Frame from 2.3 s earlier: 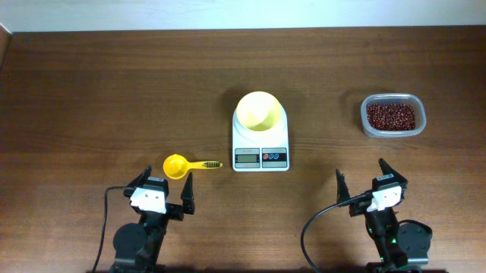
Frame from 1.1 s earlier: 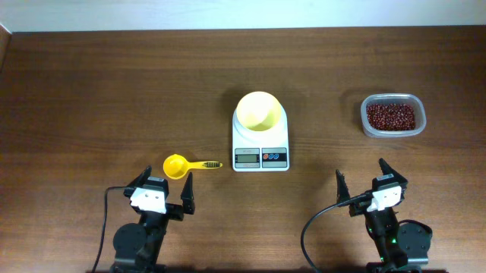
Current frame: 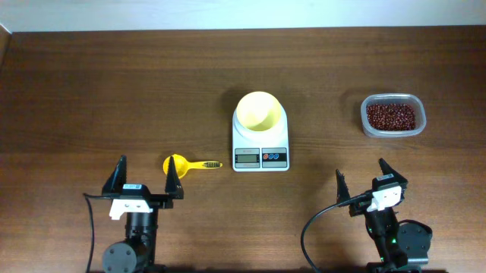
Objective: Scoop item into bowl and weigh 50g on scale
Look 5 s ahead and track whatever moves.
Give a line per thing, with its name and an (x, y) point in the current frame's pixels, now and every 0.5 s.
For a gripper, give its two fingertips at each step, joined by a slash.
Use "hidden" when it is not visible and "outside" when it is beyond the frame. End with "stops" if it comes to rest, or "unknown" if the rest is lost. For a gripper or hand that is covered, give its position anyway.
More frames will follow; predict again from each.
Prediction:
yellow measuring scoop: (188, 166) (188, 166) (188, 166) (188, 166) (188, 166) (188, 166) (190, 165) (190, 155) (184, 131) (178, 105) (176, 104)
robot's left gripper: (125, 155)/(171, 156) (125, 129)/(170, 129) (152, 122)/(192, 126) (176, 120)/(212, 128) (144, 190)/(173, 162) (160, 184)/(177, 158) (171, 185)/(180, 171) (176, 173)/(176, 173) (161, 116)/(161, 115) (159, 103)/(159, 103) (153, 94)/(153, 94)

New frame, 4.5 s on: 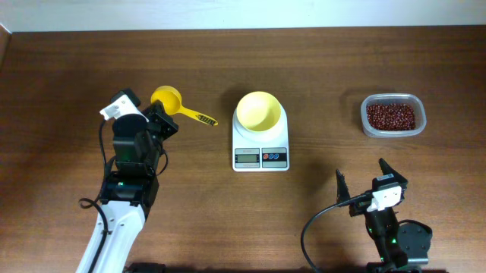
yellow measuring scoop: (178, 105) (176, 104) (175, 103) (181, 109) (197, 114) (198, 113) (208, 117) (230, 126) (245, 136) (250, 142) (252, 143)
robot's left gripper: (159, 103)/(159, 103) (153, 94)/(153, 94) (154, 101)/(154, 101) (157, 111)/(157, 111) (179, 114)/(179, 114) (182, 116)/(182, 116) (183, 117)/(183, 117) (214, 128)/(214, 128) (230, 136)/(230, 136) (234, 142)/(234, 142) (235, 143)/(235, 143)
robot's right gripper: (338, 170)/(378, 160) (338, 170)/(379, 160) (337, 168)/(360, 164) (343, 164)/(362, 162) (339, 159)/(353, 153) (333, 151)/(346, 146) (310, 130)/(320, 127) (265, 143)/(273, 135) (255, 147)/(261, 144) (255, 150)/(260, 147) (256, 150)/(259, 149)

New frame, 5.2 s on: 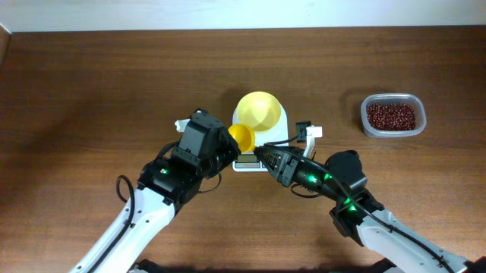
yellow measuring scoop: (252, 143) (251, 146) (250, 147) (250, 147) (249, 148) (249, 148) (249, 148) (255, 144) (270, 132) (284, 120) (292, 122)
robot's left gripper: (235, 143)/(235, 143) (233, 146)/(233, 146) (233, 147)/(233, 147) (232, 147)/(232, 147) (232, 148)/(232, 148) (231, 148)/(231, 148) (231, 148)/(231, 148) (226, 151)/(238, 143) (217, 150)/(241, 133) (197, 148)/(228, 127) (229, 141)/(246, 147)
robot's right gripper: (256, 150)/(259, 149) (255, 152)/(258, 151) (255, 154)/(255, 154) (255, 154)/(255, 154) (254, 155)/(255, 154) (254, 155)/(255, 154) (255, 155)/(255, 155) (255, 154)/(255, 154) (259, 149)/(259, 149) (288, 128)/(288, 128) (300, 129)/(300, 129)

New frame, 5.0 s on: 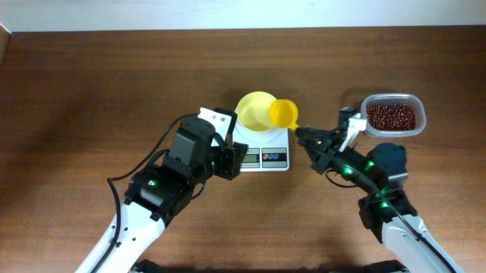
yellow measuring scoop: (292, 122) (319, 111) (330, 104) (332, 104) (332, 104) (333, 103) (340, 101) (346, 99) (352, 96) (351, 87) (342, 89)
robot's left gripper: (229, 141)/(246, 147) (268, 157)/(268, 157) (266, 151)/(266, 151) (267, 153)/(267, 153) (268, 154)/(268, 154) (269, 155)/(269, 155) (269, 156)/(269, 156) (249, 124)/(252, 126) (162, 102)/(204, 114) (181, 112)/(218, 132) (198, 119)/(230, 150)
robot's right gripper: (300, 129)/(300, 129) (324, 119)/(324, 119) (334, 113)/(334, 113) (336, 113)/(336, 113) (336, 113)/(336, 113) (336, 114)/(336, 114) (335, 115)/(335, 115) (341, 112)/(341, 112) (352, 102)/(353, 102) (353, 95)/(353, 95) (344, 97)/(344, 97)

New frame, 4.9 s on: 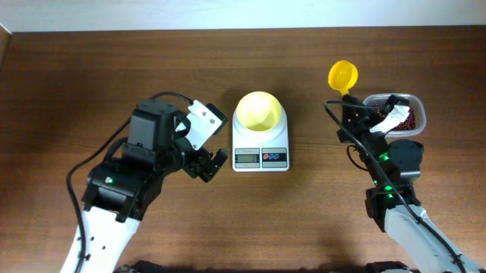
yellow measuring scoop: (345, 88) (333, 93) (317, 101) (299, 116) (317, 105) (314, 111) (315, 111) (315, 97) (319, 95) (331, 97) (345, 114)
robot's left gripper: (196, 120)/(228, 150) (199, 120)/(231, 151) (199, 120)/(231, 151) (199, 120)/(231, 151) (192, 118)/(225, 148) (191, 118)/(224, 147) (191, 118)/(224, 147) (196, 119)/(229, 150) (198, 128)/(228, 158) (205, 132)/(232, 162) (202, 134)/(229, 164)
robot's right gripper: (347, 97)/(347, 97) (335, 101)/(335, 101) (321, 110)/(321, 110) (306, 125)/(306, 125) (321, 112)/(321, 112) (319, 116)/(319, 116) (320, 117)/(320, 117) (321, 100)/(321, 100) (323, 97)/(323, 97) (339, 104)/(339, 104) (342, 118)/(342, 118)

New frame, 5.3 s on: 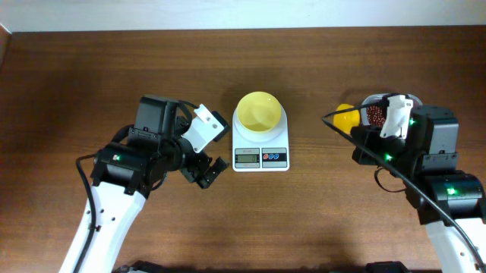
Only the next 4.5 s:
yellow measuring scoop: (352, 127) (375, 136) (390, 111) hidden hidden hidden hidden (390, 116) (390, 119) (390, 123)
robot's right gripper: (353, 130)/(353, 130) (372, 140)/(372, 140) (385, 118)/(385, 118) (404, 117)/(404, 117) (405, 119)/(405, 119) (405, 123)/(405, 123) (400, 123)/(400, 123) (383, 125)/(383, 125) (381, 124)/(381, 124) (388, 131)/(388, 131)

